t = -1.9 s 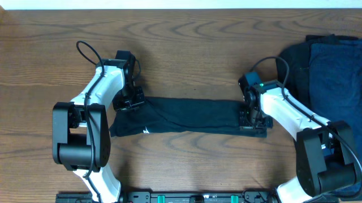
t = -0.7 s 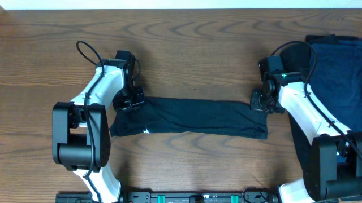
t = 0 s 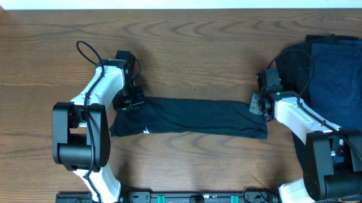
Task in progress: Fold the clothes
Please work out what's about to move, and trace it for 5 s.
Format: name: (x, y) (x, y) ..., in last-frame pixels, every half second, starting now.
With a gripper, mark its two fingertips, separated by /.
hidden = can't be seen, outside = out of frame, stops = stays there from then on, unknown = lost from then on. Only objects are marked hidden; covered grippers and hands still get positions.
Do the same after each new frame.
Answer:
robot's left gripper: (134, 109)/(138, 108) (134, 109)/(138, 108) (134, 108)/(138, 107) (134, 108)/(138, 107) (134, 108)/(138, 108) (134, 108)/(138, 108) (134, 109)/(138, 108) (132, 109)/(140, 107) (129, 109)/(144, 105) (130, 95)/(146, 90) (124, 79)/(146, 73)
robot's right gripper: (262, 106)/(263, 106) (267, 99)/(270, 99) (264, 107)/(264, 107) (263, 108)/(263, 108) (265, 112)/(265, 112) (261, 128)/(261, 128) (260, 132)/(260, 132) (275, 110)/(279, 111) (273, 109)/(285, 114) (264, 117)/(278, 121) (260, 117)/(273, 121)

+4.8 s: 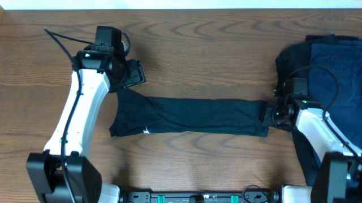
dark teal garment with white logo: (187, 116) (187, 116) (187, 116) (187, 116) (187, 116) (187, 116) (198, 115) (206, 114) (194, 114) (187, 114) (184, 114)
robot's right gripper: (261, 117)/(274, 121) (261, 116)/(268, 118) (259, 116)/(268, 118) (258, 115)/(268, 118) (259, 117)/(271, 121) (263, 119)/(268, 121) (276, 119)/(276, 119) (283, 107)/(283, 107) (242, 99)/(242, 99) (219, 101)/(219, 101) (204, 106)/(204, 106)

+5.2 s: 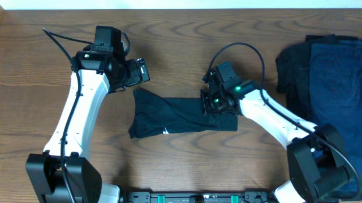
robot's right gripper: (202, 107)/(202, 107) (190, 107)/(194, 106) (194, 98)/(205, 99) (206, 99)/(207, 99) (212, 104)/(212, 104) (205, 110)/(206, 110) (193, 125)/(193, 125) (191, 106)/(191, 106) (188, 118)/(188, 118) (188, 117)/(188, 117) (196, 94)/(196, 94)

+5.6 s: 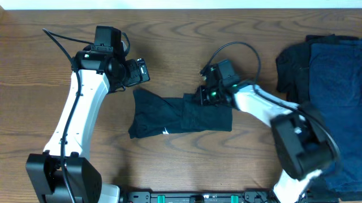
dark teal garment with white logo: (180, 114) (180, 114) (180, 114) (180, 114) (187, 114) (217, 113) (225, 110) (211, 111) (208, 112) stops
robot's right gripper: (194, 97)/(196, 98) (226, 99)/(236, 101) (228, 108)/(238, 110) (224, 112)/(233, 114) (230, 115)/(230, 115) (272, 108)/(272, 108) (255, 93)/(255, 93) (218, 98)/(218, 98) (194, 107)/(194, 107) (186, 104)/(192, 103) (192, 113)/(192, 113)

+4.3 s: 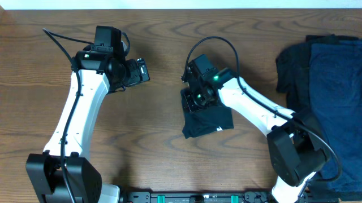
robot's left gripper: (122, 80)/(149, 72) (122, 80)/(149, 72) (122, 80)/(149, 72) (122, 80)/(149, 72) (122, 80)/(149, 72) (122, 80)/(149, 72) (122, 80)/(149, 72) (122, 80)/(149, 72) (123, 80)/(149, 72) (165, 99)/(192, 98) (177, 101)/(200, 109)
robot's right gripper: (184, 108)/(190, 107) (194, 105)/(194, 105) (192, 121)/(192, 121) (193, 126)/(193, 126) (198, 95)/(198, 95) (200, 98)/(200, 98) (212, 83)/(223, 83) (247, 82)/(271, 88) stops

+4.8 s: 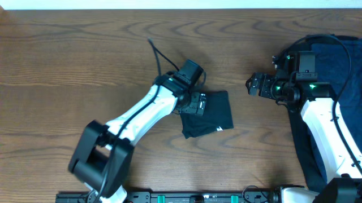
dark teal garment with white logo: (206, 113) (206, 113) (206, 113) (206, 113) (206, 113) (190, 105) (149, 86) (116, 76) (90, 71) (84, 71) (84, 71)
robot's left gripper: (179, 100)/(204, 106) (179, 95)/(200, 107) (180, 94)/(201, 105) (182, 93)/(202, 104) (194, 102)/(201, 107) (195, 103)/(196, 103) (147, 83)/(148, 83) (79, 75)/(80, 75) (66, 71)/(67, 70) (54, 79)/(77, 67) (68, 62)/(68, 62)

